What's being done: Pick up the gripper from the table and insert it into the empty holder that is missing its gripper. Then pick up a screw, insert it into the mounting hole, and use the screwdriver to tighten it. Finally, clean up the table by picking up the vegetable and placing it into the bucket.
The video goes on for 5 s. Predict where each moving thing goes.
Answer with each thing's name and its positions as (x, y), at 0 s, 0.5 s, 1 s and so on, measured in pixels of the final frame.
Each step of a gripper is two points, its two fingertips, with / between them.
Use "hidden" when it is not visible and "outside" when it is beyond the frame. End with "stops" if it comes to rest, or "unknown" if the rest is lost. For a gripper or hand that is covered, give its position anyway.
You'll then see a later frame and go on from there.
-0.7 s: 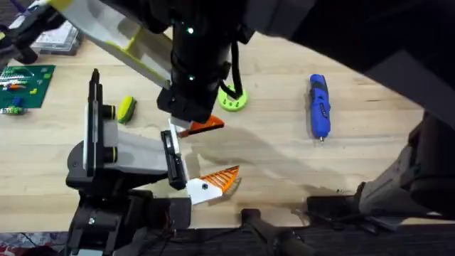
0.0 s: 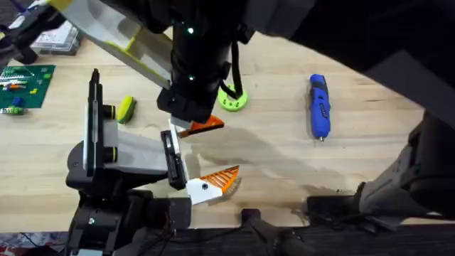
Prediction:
robot's right gripper: (188, 118)/(188, 118) (188, 118)/(188, 118) (186, 121)/(186, 121) (187, 121)/(187, 121) (187, 120)/(187, 120) (187, 120)/(187, 120) (189, 123)/(189, 123) (189, 123)/(189, 123) (183, 139)/(200, 99) (179, 120)/(199, 79) (185, 102)/(208, 63)

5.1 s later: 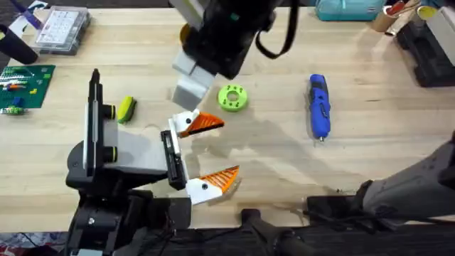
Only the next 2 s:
robot's right gripper: (187, 97)/(211, 58) (212, 112)/(234, 71) (225, 118)/(246, 75) (224, 132)/(243, 95) (221, 133)/(239, 95)

